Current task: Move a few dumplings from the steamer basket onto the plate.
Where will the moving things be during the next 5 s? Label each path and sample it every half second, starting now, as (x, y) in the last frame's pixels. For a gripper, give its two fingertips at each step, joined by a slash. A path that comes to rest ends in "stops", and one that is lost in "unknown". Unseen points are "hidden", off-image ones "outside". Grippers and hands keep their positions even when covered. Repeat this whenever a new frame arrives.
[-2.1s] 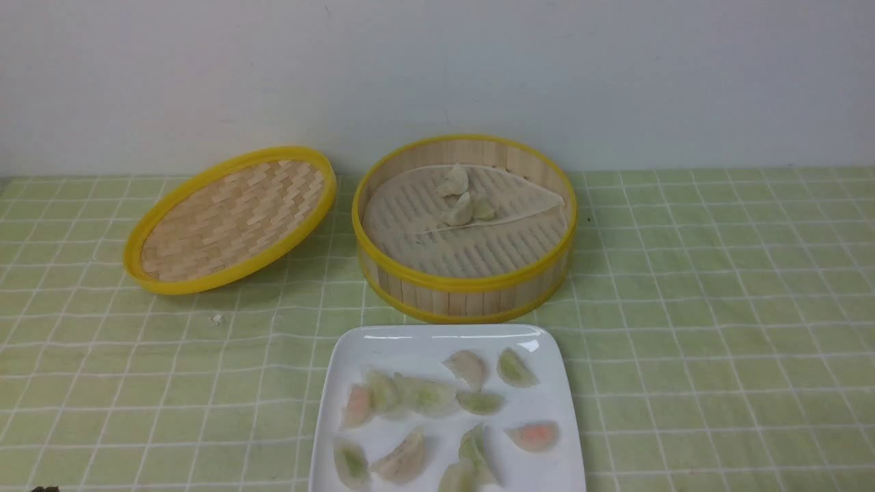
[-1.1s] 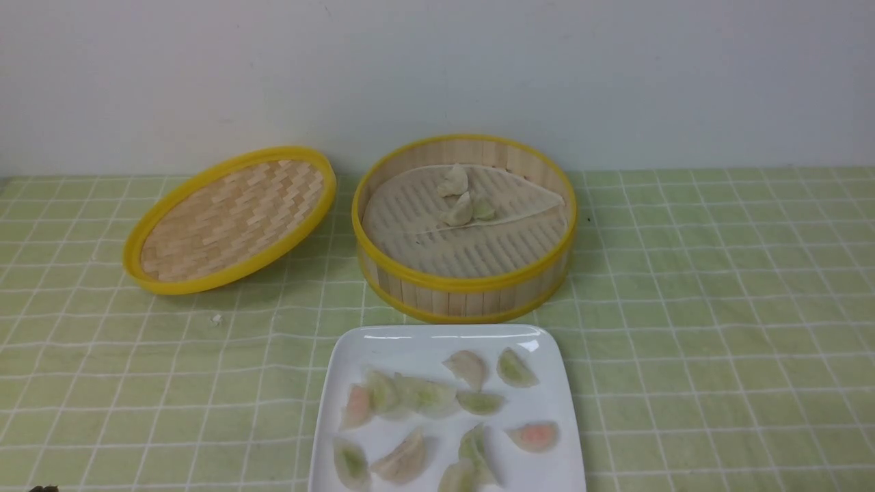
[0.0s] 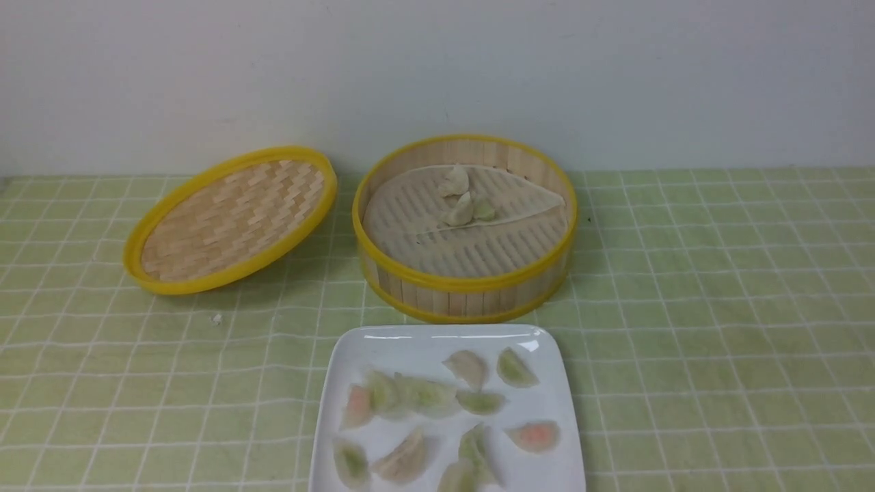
pale white dumpling: (459, 209) (459, 209) (459, 209) (459, 209) (459, 209) hidden (439, 10) hidden hidden (413, 369) (413, 369)
robot's left gripper: outside (273, 137)/(273, 137) (420, 174)/(420, 174) (443, 199)/(454, 205) (442, 212)/(461, 222) (438, 173)/(455, 181) (386, 61)/(411, 69) (385, 336)/(406, 350) (397, 352)/(419, 367) (382, 333)/(405, 349) (287, 298)/(287, 298)
robot's right gripper: outside outside outside outside outside outside outside outside outside (857, 203)/(857, 203) (629, 129)/(630, 129)

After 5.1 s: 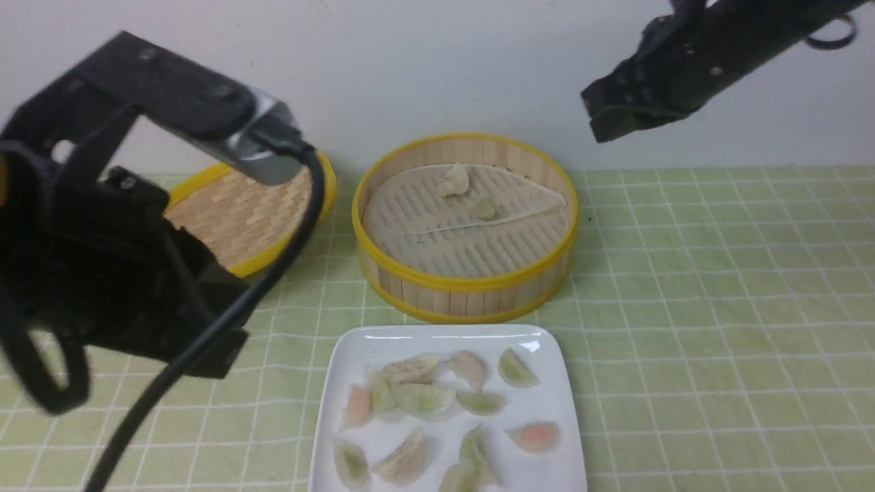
robot's left gripper: (248, 303)/(248, 303) outside outside outside outside outside (68, 228)/(68, 228) (404, 117)/(404, 117) (446, 112)/(448, 113) (429, 140)/(458, 155) (427, 169)/(458, 185)
robot's right gripper: (598, 130)/(601, 129) (483, 201)/(510, 190) (482, 212)/(495, 206) (518, 138)/(533, 131) (581, 311)/(598, 302) (525, 489)/(540, 474) outside/(559, 480) (687, 378)/(689, 376) (874, 408)/(874, 408) outside outside

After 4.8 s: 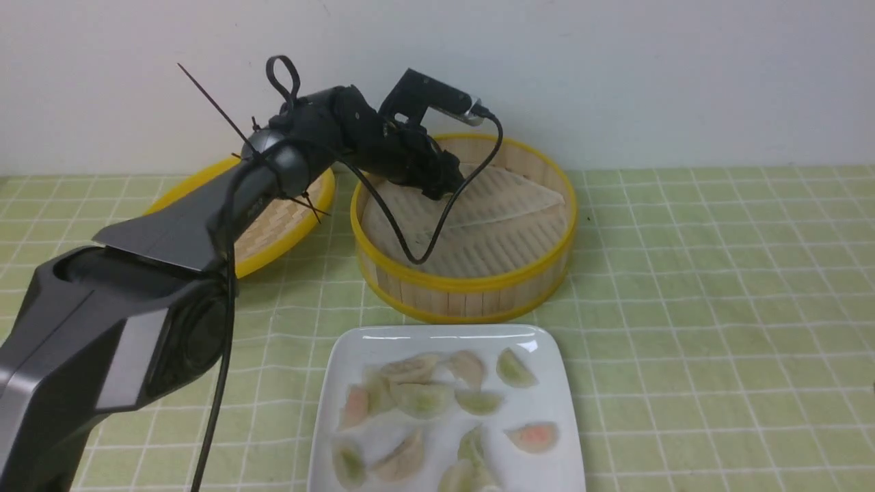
pale white dumpling: (453, 180) hidden hidden hidden hidden (406, 11) (386, 10) hidden hidden (402, 489) (402, 489)
robot's left gripper: (426, 165)/(457, 181) (427, 168)/(459, 183) (431, 160)/(461, 180) (452, 179)/(471, 197) (447, 148)/(460, 158) (400, 67)/(415, 77) (345, 162)/(368, 171) (385, 443)/(404, 459) (381, 455)/(422, 485) (403, 319)/(404, 319) (215, 265)/(215, 265)

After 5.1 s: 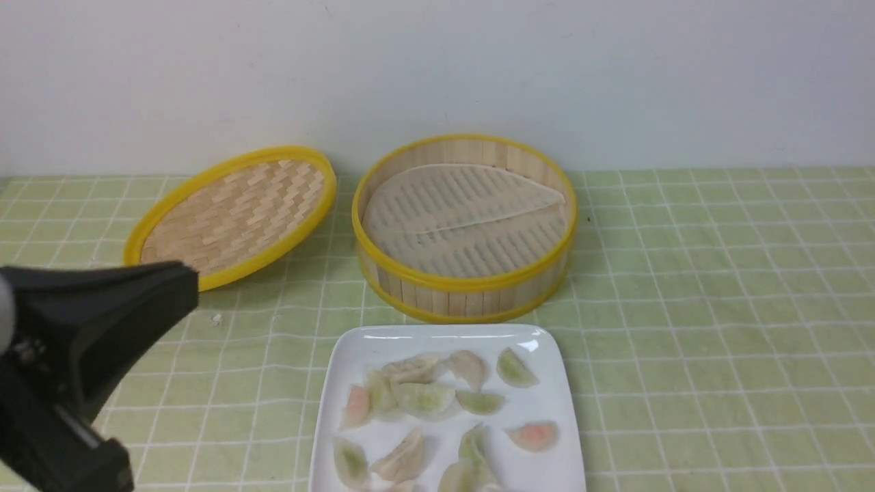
robot's left gripper: (199, 286)/(199, 286) (194, 339)/(194, 339) (193, 339)/(193, 339) (193, 338)/(193, 338) (98, 445)/(98, 445) outside stops

